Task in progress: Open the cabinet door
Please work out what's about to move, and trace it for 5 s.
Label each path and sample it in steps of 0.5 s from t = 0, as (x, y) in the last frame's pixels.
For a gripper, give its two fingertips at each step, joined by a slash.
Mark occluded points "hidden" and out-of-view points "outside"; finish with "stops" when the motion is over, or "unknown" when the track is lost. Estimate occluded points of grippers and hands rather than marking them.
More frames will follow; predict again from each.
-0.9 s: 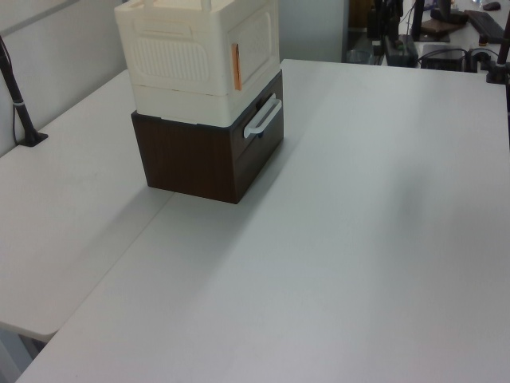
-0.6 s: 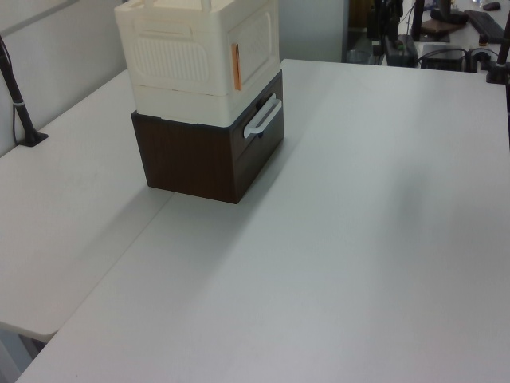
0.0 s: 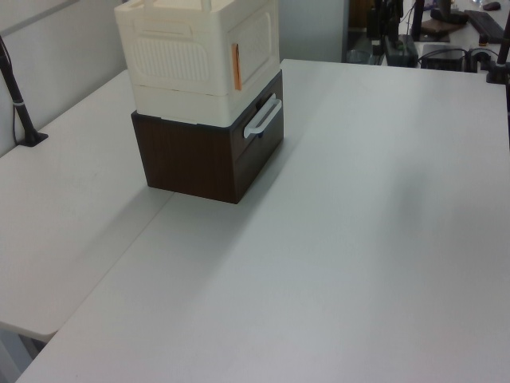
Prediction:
cream cabinet door with orange handle: (251, 50) (251, 50) (251, 50) (251, 50) (251, 50) (251, 50) (250, 50) (249, 49) (261, 50) (278, 49) (293, 47)
gripper: (394, 40)/(379, 53) (374, 39)/(360, 52) (313, 43)/(298, 51) (278, 52)/(265, 60) (258, 52)/(246, 62) (243, 61)/(231, 72) (236, 65)/(230, 71) (234, 65)/(231, 68) (250, 70)/(248, 72) (305, 74)/(303, 79) (368, 52)/(364, 67)

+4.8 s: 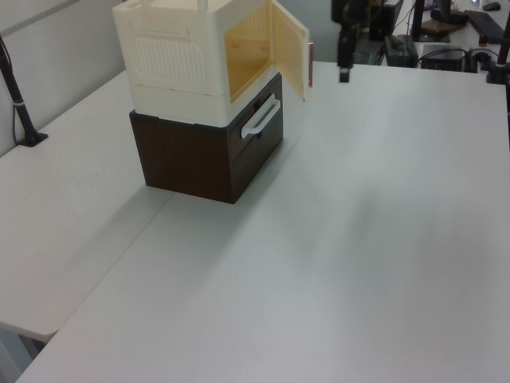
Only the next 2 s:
cream cabinet door with orange handle: (290, 48) (299, 45) (308, 43) stops
gripper: (348, 67)/(344, 80) (394, 32)/(389, 46) (414, 27)/(408, 40) (409, 31)/(400, 45) (404, 34)/(394, 48)

